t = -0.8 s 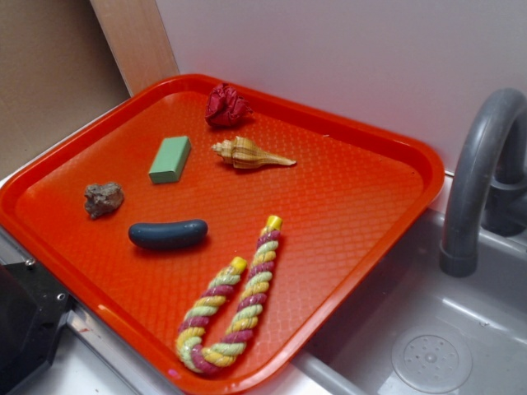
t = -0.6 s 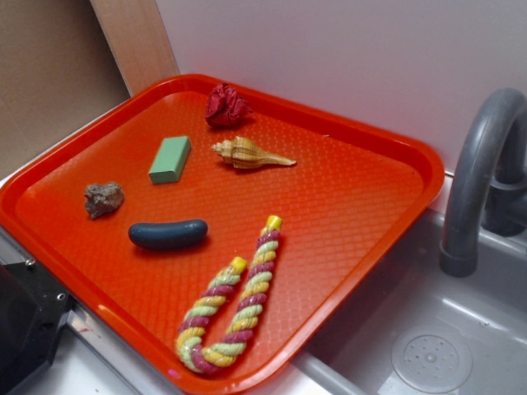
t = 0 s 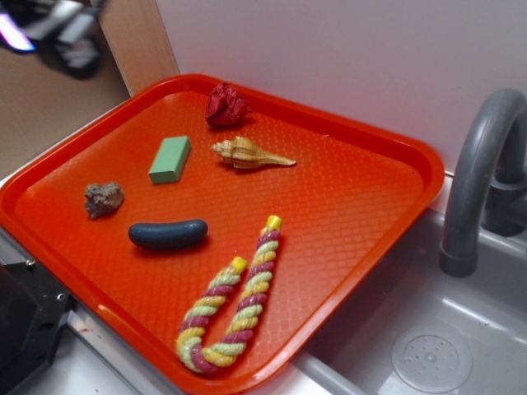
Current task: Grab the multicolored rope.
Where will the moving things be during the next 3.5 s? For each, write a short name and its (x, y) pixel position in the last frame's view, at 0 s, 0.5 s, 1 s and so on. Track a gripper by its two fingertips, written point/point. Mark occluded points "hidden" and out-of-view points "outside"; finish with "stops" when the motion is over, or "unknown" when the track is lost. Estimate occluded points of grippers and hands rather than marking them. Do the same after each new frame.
multicolored rope: (230, 306) (230, 306) (230, 306) (233, 307) (232, 309) (225, 287) (232, 190) (158, 104)
black robot gripper: (20, 43)/(80, 70) (129, 130)/(195, 150) (208, 204)/(275, 221) (251, 217)/(308, 238) (262, 233)/(296, 253) (246, 200)/(274, 214) (216, 80)/(243, 90) outside

